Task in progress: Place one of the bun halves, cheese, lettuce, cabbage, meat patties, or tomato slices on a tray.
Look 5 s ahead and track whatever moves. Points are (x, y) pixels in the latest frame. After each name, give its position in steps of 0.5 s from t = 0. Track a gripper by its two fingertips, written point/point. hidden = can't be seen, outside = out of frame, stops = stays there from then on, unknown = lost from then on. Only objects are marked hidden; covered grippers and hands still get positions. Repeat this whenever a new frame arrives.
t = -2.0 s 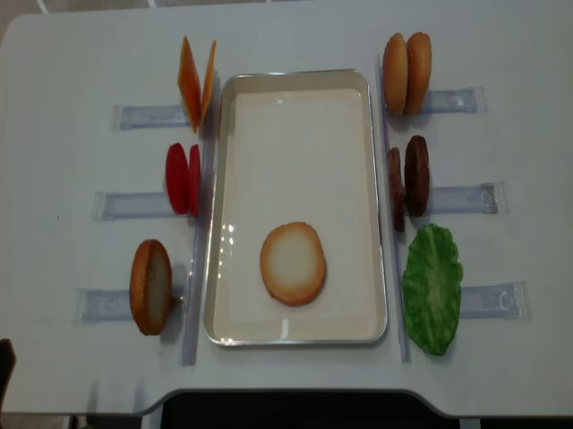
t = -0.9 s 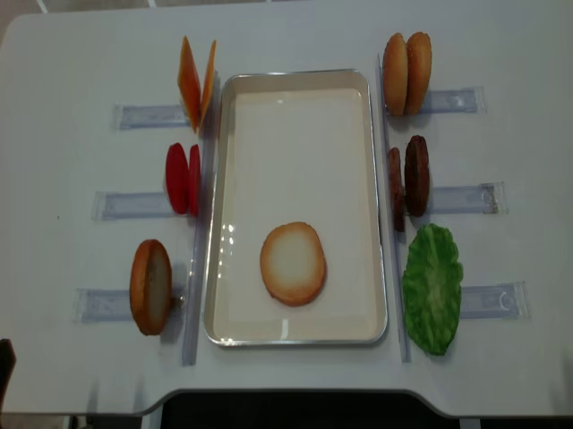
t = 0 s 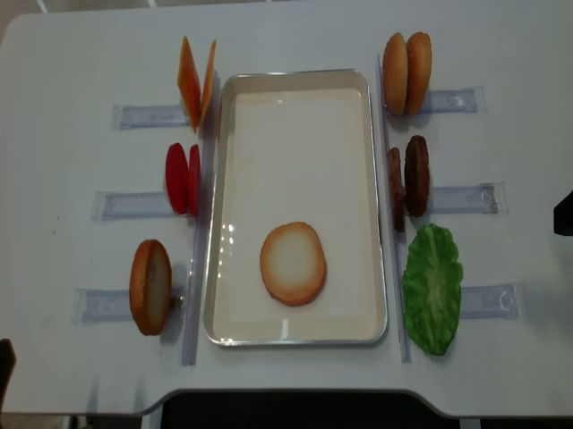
green lettuce leaf: (434, 290) (434, 290) (434, 290) (434, 290) (434, 290) (434, 290) (433, 290) (431, 290) (431, 290) (419, 275) (369, 241)
right gripper: (555, 232)/(571, 236) (499, 255)/(532, 259) (446, 283)/(475, 291) (427, 277)/(448, 281) (417, 276)/(434, 278) (412, 272)/(431, 280) (410, 266)/(435, 283) (413, 266)/(440, 284) (422, 272)/(442, 284) (416, 260)/(430, 270) (381, 232)/(385, 242)

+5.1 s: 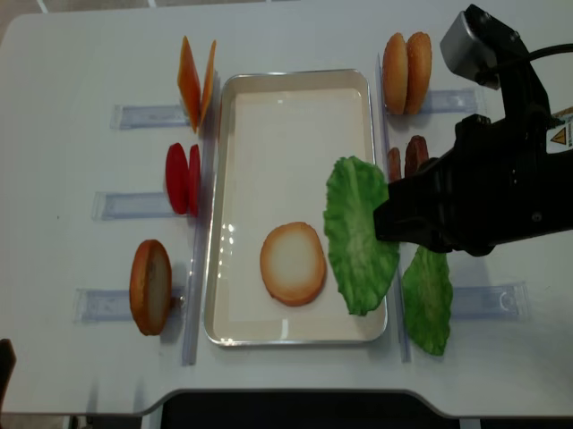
green lettuce leaf: (361, 235) (305, 253) (277, 255) (258, 246) (255, 251) (258, 256) (265, 257) (271, 256) (278, 255) (284, 257) (293, 260)
right gripper: (375, 227)/(378, 238) (317, 243)/(320, 254) (285, 244)/(288, 255) (263, 236)/(267, 246) (261, 240)/(264, 249) (264, 245)/(267, 254) (270, 246)/(274, 255) (278, 245)/(281, 254) (286, 243)/(290, 251) (295, 248)/(299, 257) (304, 254)/(309, 263)

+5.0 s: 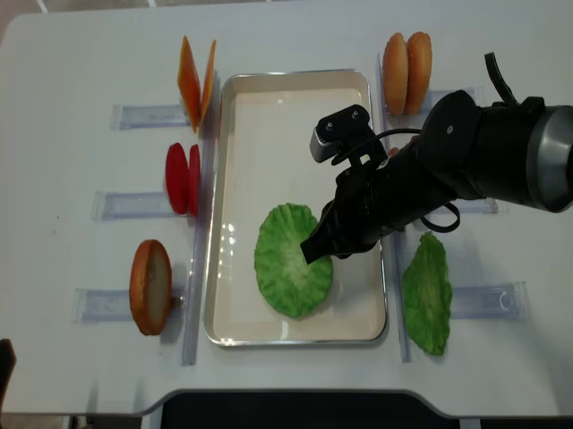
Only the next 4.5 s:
right gripper: (304, 254)/(309, 263) (297, 251)/(325, 262) (319, 164)/(355, 189) (391, 106)/(431, 133) outside outside outside outside outside outside

